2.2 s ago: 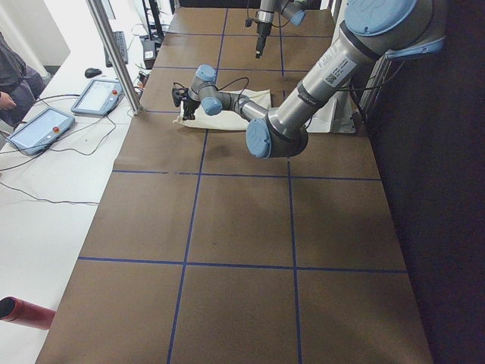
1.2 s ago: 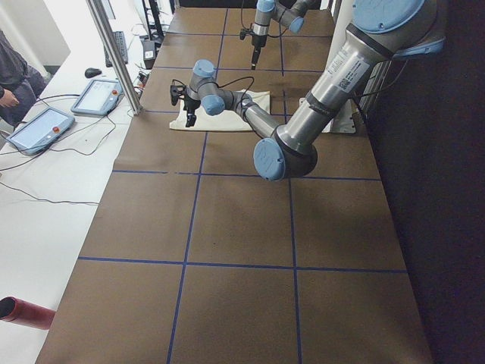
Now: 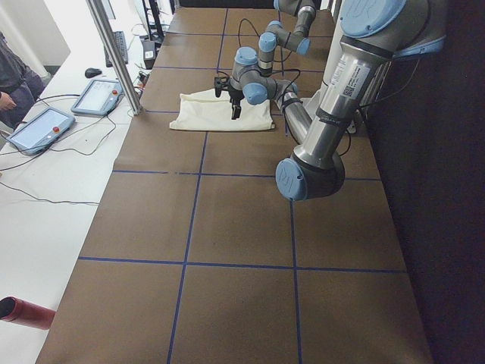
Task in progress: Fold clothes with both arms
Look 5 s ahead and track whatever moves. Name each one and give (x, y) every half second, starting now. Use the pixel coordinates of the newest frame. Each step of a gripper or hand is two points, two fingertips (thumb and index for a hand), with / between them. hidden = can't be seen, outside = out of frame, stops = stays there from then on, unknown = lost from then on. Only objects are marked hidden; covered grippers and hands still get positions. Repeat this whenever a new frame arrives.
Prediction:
human hand on the left: (15, 104)/(11, 108) (13, 104)/(8, 109) (10, 105)/(6, 109) (8, 105)/(3, 109) (14, 95)/(11, 100) stops
robot's left gripper: (233, 119)/(232, 104) (234, 119)/(232, 103) (234, 118)/(232, 103) (234, 117)/(232, 101) (236, 117)/(235, 101) (237, 117)/(235, 101) (237, 117)/(236, 101) (248, 117)/(244, 101) (266, 124)/(259, 110) (272, 130)/(265, 118) (271, 129)/(265, 120)
robot's right gripper: (264, 95)/(263, 84) (265, 96)/(263, 84) (266, 96)/(263, 85) (264, 95)/(262, 84) (259, 90)/(257, 78) (252, 85)/(251, 74) (243, 84)/(242, 73) (245, 79)/(244, 70) (248, 75)/(247, 67) stops

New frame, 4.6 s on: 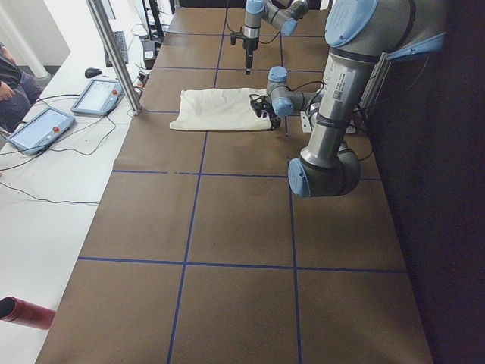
human hand on the left: (14, 93)/(11, 99) (14, 94)/(12, 99) (14, 94)/(12, 99) (15, 94)/(12, 99) (15, 94)/(12, 100) (16, 94)/(12, 100) (12, 96)/(9, 101) (5, 98)/(3, 102) (7, 97)/(5, 100) (14, 94)/(11, 98) (20, 92)/(16, 96)
human hand on the right: (10, 58)/(16, 63) (12, 59)/(18, 64) (13, 60)/(19, 66) (15, 60)/(22, 67) (19, 62)/(25, 67) (22, 63)/(29, 68) (30, 62)/(37, 67) (42, 60)/(49, 66) (49, 60)/(54, 66) (54, 61)/(57, 66) (56, 62)/(60, 67)
robot's left gripper: (272, 130)/(265, 119) (271, 129)/(264, 120) (268, 125)/(267, 123) (268, 121)/(268, 120) stops
robot's right gripper: (248, 75)/(247, 68) (248, 75)/(247, 68) (248, 75)/(247, 68) (249, 77)/(250, 69) (258, 89)/(265, 82) (261, 101)/(269, 94) (259, 100)/(267, 94) (259, 100)/(268, 93) (260, 100)/(268, 93) (261, 100)/(267, 95) (262, 99)/(264, 97)

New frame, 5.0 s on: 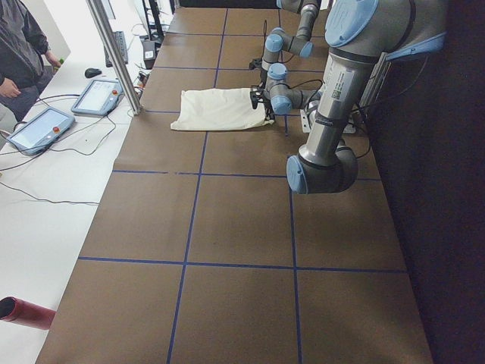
cream folded garment: (224, 109) (226, 109) (228, 109) (234, 108) (235, 107) (227, 107) (218, 106) (213, 108) (210, 108) stops
robot's left gripper: (267, 120)/(267, 119) (267, 119)/(267, 118) (269, 115)/(269, 114) (279, 112)/(279, 111) (280, 108)/(280, 107) (250, 102)/(250, 101) (214, 103)/(213, 102) (196, 113)/(196, 111) (196, 120)/(193, 107) (206, 121)/(204, 104) (221, 120)/(219, 103)
robot's right gripper: (262, 99)/(264, 97) (262, 98)/(263, 98) (265, 97)/(266, 97) (279, 96)/(280, 95) (272, 93)/(273, 92) (251, 82)/(252, 82) (221, 83)/(222, 82) (204, 86)/(205, 86) (193, 82)/(202, 77) (188, 72)/(199, 67) (188, 67)/(199, 63)

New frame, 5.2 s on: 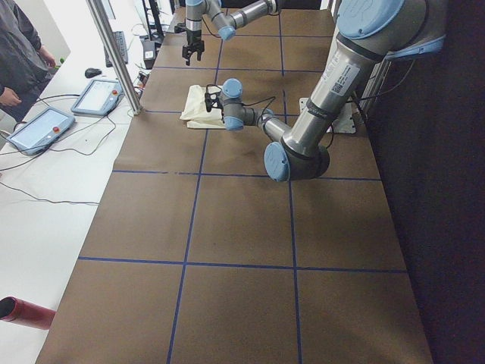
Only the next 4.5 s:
robot's left gripper: (224, 120)/(222, 103) (238, 116)/(237, 100) (249, 115)/(249, 98) (220, 137)/(224, 119) (183, 186)/(196, 170) (192, 219)/(206, 199) (195, 237)/(208, 216) (212, 259)/(222, 235) (215, 263)/(227, 239) (215, 263)/(226, 239)
robot's right gripper: (189, 67)/(199, 62) (190, 66)/(200, 61) (195, 62)/(203, 57) (208, 48)/(212, 42) (222, 30)/(222, 22) (230, 11)/(229, 4) (236, 11)/(236, 5) (240, 12)/(241, 7) (246, 9)/(246, 4) (245, 7)/(246, 2)

